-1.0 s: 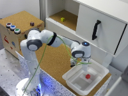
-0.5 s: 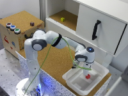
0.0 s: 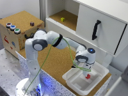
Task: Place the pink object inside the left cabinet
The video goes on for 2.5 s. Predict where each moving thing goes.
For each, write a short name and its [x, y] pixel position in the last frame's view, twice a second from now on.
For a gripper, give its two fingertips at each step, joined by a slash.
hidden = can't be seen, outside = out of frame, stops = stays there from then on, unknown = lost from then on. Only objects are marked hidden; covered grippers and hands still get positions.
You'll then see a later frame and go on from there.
pinkish-red cube: [88, 76] [88, 76] [88, 77] [90, 75] [89, 63] hidden
gripper: [87, 74]/[91, 69] [87, 76]/[91, 71] [88, 77]/[91, 72] [90, 74]/[91, 72] [90, 63]/[90, 60] [85, 52]/[83, 50]

